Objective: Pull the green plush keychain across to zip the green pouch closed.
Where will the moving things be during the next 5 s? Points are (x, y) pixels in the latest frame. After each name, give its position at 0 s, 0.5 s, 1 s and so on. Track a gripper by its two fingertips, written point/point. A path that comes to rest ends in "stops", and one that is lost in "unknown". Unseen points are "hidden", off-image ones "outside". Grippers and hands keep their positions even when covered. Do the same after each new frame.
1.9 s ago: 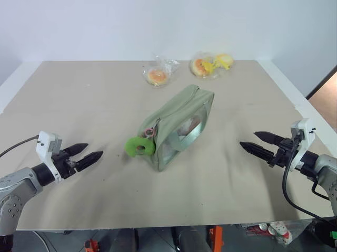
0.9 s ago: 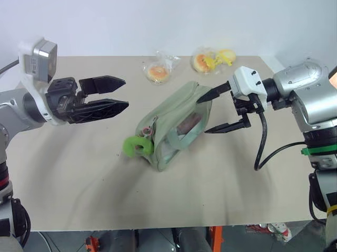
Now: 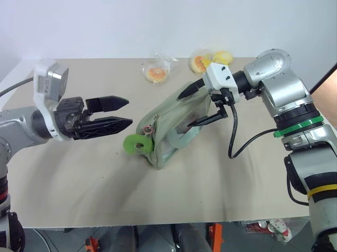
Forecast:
green zippered pouch: (175, 125) (175, 124) (177, 120) (192, 102) (173, 110) (165, 114) stops
green plush keychain: (139, 145) (142, 143) (142, 132) (145, 92) (126, 93) (116, 102) stops
left gripper: (130, 102)/(133, 121) (124, 104)/(128, 123) (122, 102)/(126, 120) (111, 96)/(115, 111) (110, 94)/(114, 110) (109, 93)/(114, 108) (98, 90)/(102, 97) (101, 102)/(105, 111) (107, 109)/(113, 122) (88, 103)/(97, 107) (101, 108)/(110, 109)
right gripper: (177, 98)/(187, 126) (186, 110)/(188, 118) (188, 108)/(187, 112) (199, 91)/(196, 96) (181, 100)/(178, 107) (161, 103)/(157, 113) (196, 96)/(195, 111) (211, 95)/(208, 112) (210, 102)/(202, 118) (205, 109)/(202, 114) (204, 111)/(202, 113)

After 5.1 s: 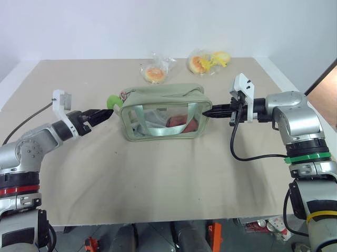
green plush keychain: (115, 103) (116, 101) (117, 99) (118, 97) (118, 96) (118, 96) (133, 91) (151, 84) (168, 77) (169, 85) (163, 96)
left gripper: (105, 110)/(114, 111) (109, 100)/(115, 100) (109, 96)/(117, 97) (110, 94)/(118, 96) (112, 95)/(120, 98) (114, 95)/(121, 100) (131, 88)/(135, 92) (151, 79)/(152, 83) (170, 69)/(170, 74) (165, 58)/(171, 77) (143, 66)/(150, 96)

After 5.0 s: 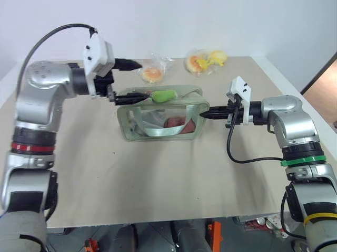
left gripper: (143, 66)/(150, 96) (115, 64)/(125, 90) (120, 81)/(127, 99) (125, 99)/(129, 108) (128, 113)/(130, 115) stops
right gripper: (201, 112)/(199, 114) (199, 112)/(197, 114) (200, 113)/(198, 116) (200, 115)/(198, 117) (201, 115)/(199, 118) (196, 95)/(193, 110) (191, 75)/(187, 102) (176, 89)/(176, 117) (168, 86)/(168, 114) (157, 86)/(158, 111) (157, 96)/(156, 101)

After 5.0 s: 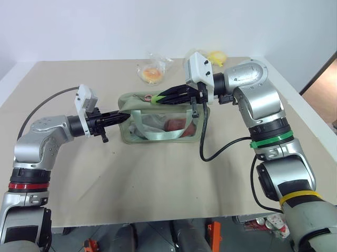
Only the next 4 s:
green plush keychain: (163, 99) (184, 88) (232, 81) (238, 97) (233, 117) (217, 133) (212, 137) (222, 126) (206, 133)
left gripper: (129, 113)/(131, 115) (132, 114)/(133, 116) (132, 114)/(134, 116) (133, 114)/(134, 116) (133, 115)/(135, 117) (133, 115)/(135, 118) (132, 116)/(134, 118) (128, 116)/(132, 119) (118, 114)/(128, 122)
right gripper: (157, 96)/(156, 101) (181, 76)/(180, 82) (227, 68)/(227, 73) (232, 90)/(233, 94) (227, 117)/(229, 121) (210, 138)/(212, 141) (203, 141)/(204, 146) (223, 125)/(221, 136) (231, 126)/(226, 145)

